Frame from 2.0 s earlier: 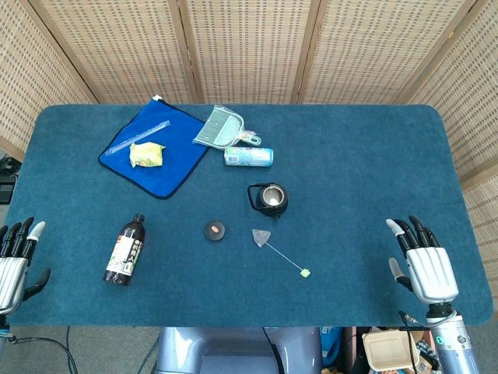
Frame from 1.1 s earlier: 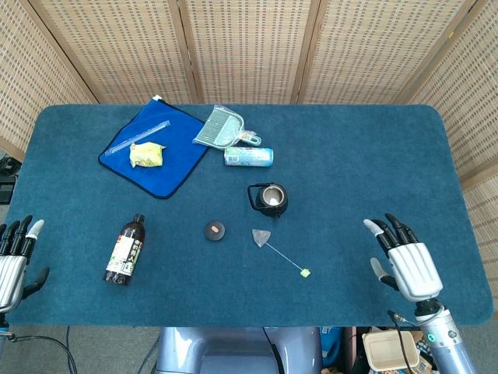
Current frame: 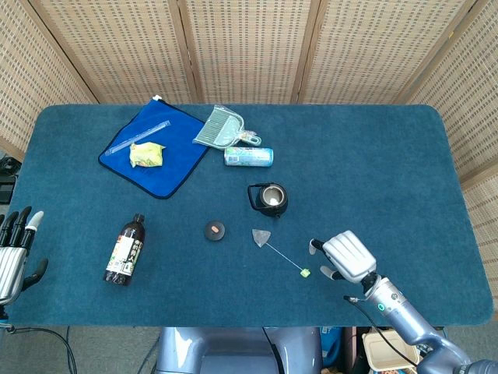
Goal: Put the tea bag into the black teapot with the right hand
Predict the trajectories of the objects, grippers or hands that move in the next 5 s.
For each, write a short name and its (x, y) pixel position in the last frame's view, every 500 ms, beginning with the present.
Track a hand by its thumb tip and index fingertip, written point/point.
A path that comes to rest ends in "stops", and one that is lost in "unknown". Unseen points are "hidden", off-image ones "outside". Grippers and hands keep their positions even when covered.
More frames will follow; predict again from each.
right robot hand: (322, 269)/(311, 251) (317, 277)/(307, 264) (311, 280)/(303, 268) (309, 280)/(302, 270) (309, 279)/(303, 270) (309, 277)/(303, 270) (306, 274)/(302, 270) (305, 272)/(302, 269) (303, 267)/(301, 264) (301, 252)/(298, 249) (296, 233)/(294, 229)

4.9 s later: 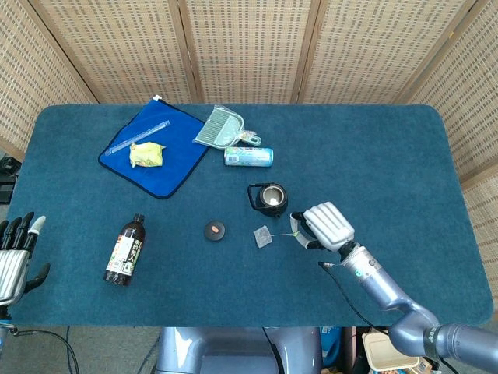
tea bag with string and tag: (264, 237) (272, 240) (282, 222) (270, 206) (284, 188) (274, 199) stops
right robot hand: (297, 235)/(295, 231) (291, 223)/(289, 219) (288, 206)/(286, 202) (289, 181)/(287, 177) (289, 171)/(287, 168) (287, 178)/(285, 174) (294, 175)/(293, 171) (307, 168)/(306, 164) (307, 166)/(306, 162) (313, 168)/(305, 141) (305, 196)/(291, 172)

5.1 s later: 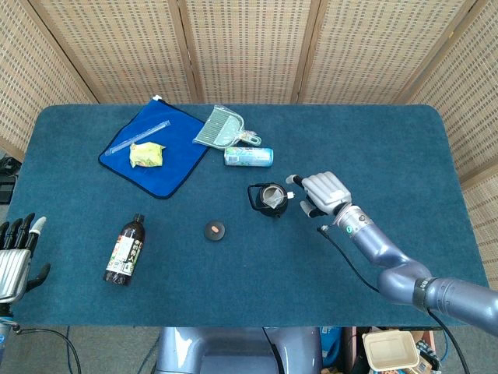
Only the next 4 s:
left robot hand: (48, 265)/(44, 218) (47, 260)/(42, 212) (49, 262)/(45, 215) (49, 265)/(45, 218) (48, 266)/(43, 218) (46, 264)/(41, 217) (50, 265)/(44, 218) (57, 270)/(53, 223) (56, 270)/(53, 224)
right robot hand: (303, 203)/(288, 181) (300, 224)/(284, 204) (293, 222)/(279, 201) (290, 220)/(276, 199) (293, 211)/(279, 190) (320, 201)/(309, 175) (360, 214)/(353, 185) (390, 239)/(385, 209) (393, 249)/(386, 218)

